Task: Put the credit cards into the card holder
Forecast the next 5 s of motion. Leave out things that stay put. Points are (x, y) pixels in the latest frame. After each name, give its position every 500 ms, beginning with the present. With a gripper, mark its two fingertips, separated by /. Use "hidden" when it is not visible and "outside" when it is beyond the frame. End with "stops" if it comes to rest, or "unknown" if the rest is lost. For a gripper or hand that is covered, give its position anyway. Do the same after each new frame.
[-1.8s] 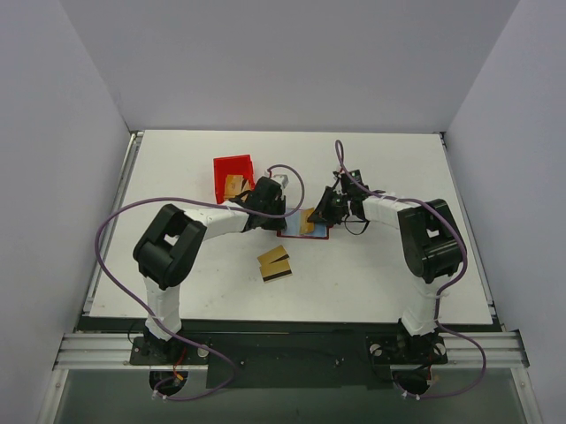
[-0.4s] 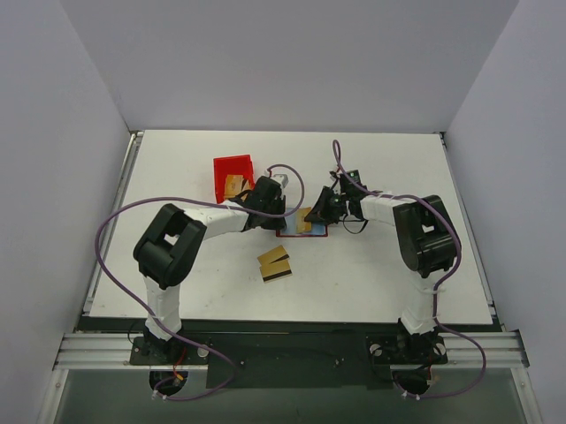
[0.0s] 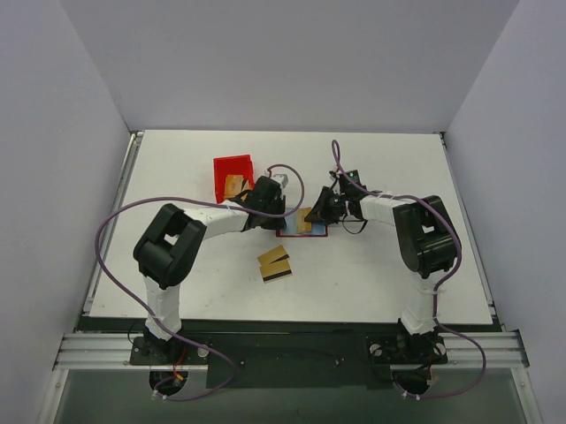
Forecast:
red card holder: (302, 223) (301, 223) (299, 223) (297, 223) (297, 223) (297, 223) (297, 223) (297, 223) (297, 223) (302, 226) (311, 231)
gold credit card: (305, 220) (302, 220) (301, 220) (299, 220) (299, 220) (299, 220) (297, 221) (295, 221) (292, 222) (296, 223) (304, 228)
robot's left gripper: (285, 226)/(285, 226) (285, 226)/(285, 226) (284, 226)/(284, 226) (275, 223)/(275, 223) (271, 222)/(272, 222) (272, 222)/(273, 222) (273, 222)/(273, 222) (273, 221)/(274, 221) (274, 222)/(274, 222) (279, 224)/(279, 224) (285, 227)/(285, 227)
robot's right gripper: (307, 220)/(308, 221) (304, 220)/(305, 221) (301, 220)/(302, 220) (301, 220)/(302, 221) (301, 220)/(302, 221) (301, 220)/(302, 221) (298, 220)/(299, 221) (297, 221)/(298, 222) (293, 222)/(294, 223) (294, 223)/(299, 225) (302, 228)/(309, 230)

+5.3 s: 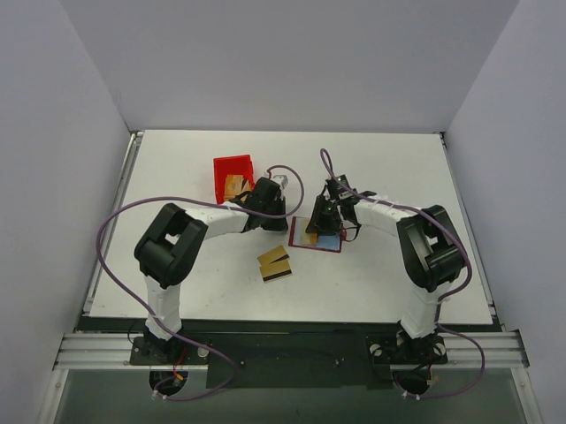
robot's left gripper: (286, 227)/(286, 227) (286, 227)/(287, 227) (287, 228)/(287, 228) (292, 232)/(292, 232) (293, 232)/(293, 232) (293, 231)/(293, 231) (291, 230)/(291, 230) (302, 228)/(302, 228) (298, 229)/(298, 229) (276, 228)/(276, 228) (263, 249)/(263, 249)
robot's right gripper: (308, 230)/(315, 233) (315, 230)/(324, 232) (321, 231)/(324, 231) (324, 233)/(326, 233) (319, 234)/(321, 235) (315, 234)/(317, 235) (318, 233)/(320, 234) (317, 232)/(319, 233) (325, 225)/(327, 226) (310, 235)/(315, 235) (287, 252)/(292, 252)

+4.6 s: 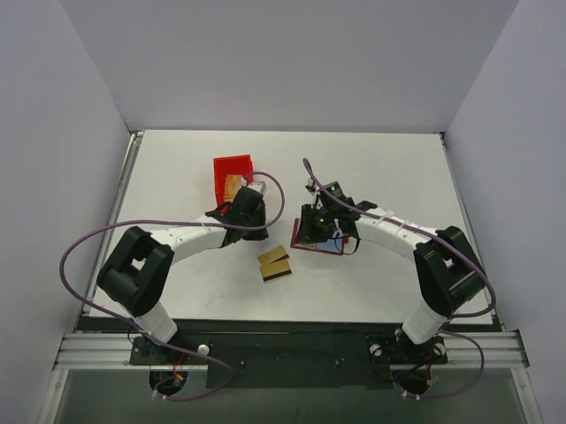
gold credit card with black stripe: (276, 270) (276, 270) (276, 270) (277, 270) (277, 279) (276, 289) (277, 302) (278, 313) stops
robot's left gripper: (267, 234)/(267, 234) (266, 252)/(266, 252) (259, 262)/(259, 262) (260, 264)/(260, 264) (265, 274)/(265, 274) (266, 288)/(266, 288) (266, 299)/(266, 299) (269, 310)/(269, 310) (254, 302)/(254, 302) (254, 304)/(254, 304) (254, 309)/(254, 309)
robot's right gripper: (297, 241)/(302, 241) (285, 255)/(290, 255) (290, 260)/(295, 260) (289, 260)/(294, 260) (284, 268)/(288, 268) (280, 274)/(284, 273) (277, 285)/(281, 285) (274, 297)/(278, 297) (294, 294)/(302, 294) (288, 315)/(298, 316) (284, 324)/(295, 326)

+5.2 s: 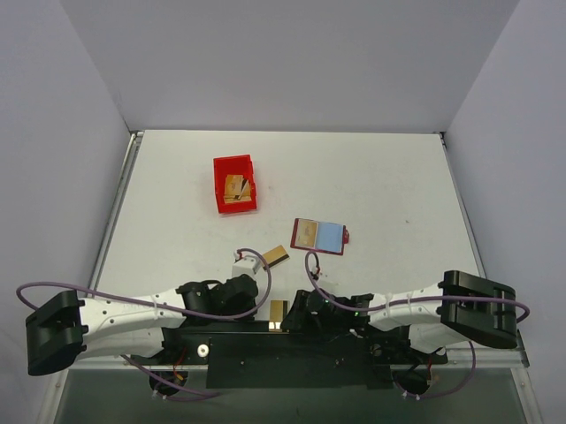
gold credit card with black stripe: (279, 316) (279, 315) (281, 296) (298, 231) (282, 209) (277, 208) (279, 208) (284, 213) (290, 214) (305, 210) (336, 222)
robot's left gripper: (256, 310)/(256, 310) (258, 311)/(258, 311) (260, 290)/(261, 290) (236, 226)/(250, 223) (262, 204)/(272, 203) (272, 206)/(277, 206) (278, 207)/(278, 207) (284, 213)/(284, 213) (284, 213)/(284, 213) (279, 210)/(286, 209) (293, 213)/(295, 213)
robot's right gripper: (282, 324)/(292, 326) (282, 325)/(287, 327) (280, 306)/(282, 306) (301, 239)/(302, 239) (289, 217)/(289, 218) (285, 220)/(285, 221) (284, 220)/(286, 221) (287, 216)/(290, 215) (288, 215)/(289, 215) (304, 211)/(305, 211) (341, 226)/(342, 227)

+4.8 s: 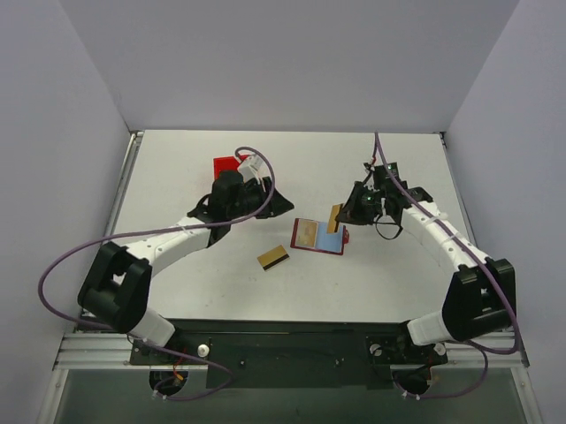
gold credit card with black stripe: (334, 218) (339, 229) (341, 235) (336, 234) (332, 232) (336, 234) (329, 214) (322, 226) (322, 230) (324, 233) (325, 235)
robot's left gripper: (286, 206)/(293, 206) (295, 218)/(295, 218) (292, 227)/(292, 227) (294, 232)/(294, 232) stops
robot's right gripper: (336, 219)/(337, 220) (342, 229)/(344, 230) (343, 233)/(344, 234) (338, 232)/(340, 233) (332, 231)/(334, 231) (337, 231)/(339, 232) (332, 212)/(334, 213) (323, 227)/(325, 228) (325, 233)/(326, 234) stops

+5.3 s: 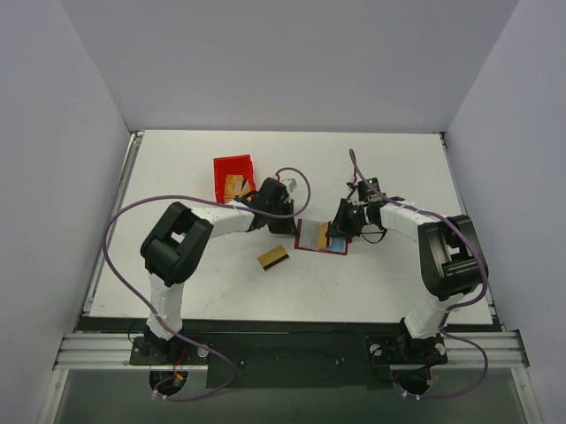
gold credit card with black stripe: (325, 235) (323, 235) (322, 234) (322, 234) (323, 235) (322, 236) (323, 236) (323, 236) (322, 234) (317, 233) (311, 232)
robot's right gripper: (326, 235)/(328, 235) (324, 234)/(326, 234) (323, 233)/(324, 233) (323, 233)/(324, 234) (322, 234)/(324, 234) (322, 236)/(323, 236) (326, 235)/(328, 236) (327, 234)/(329, 235) (324, 234)/(325, 235) (320, 233)/(322, 234) (312, 232)/(316, 234)

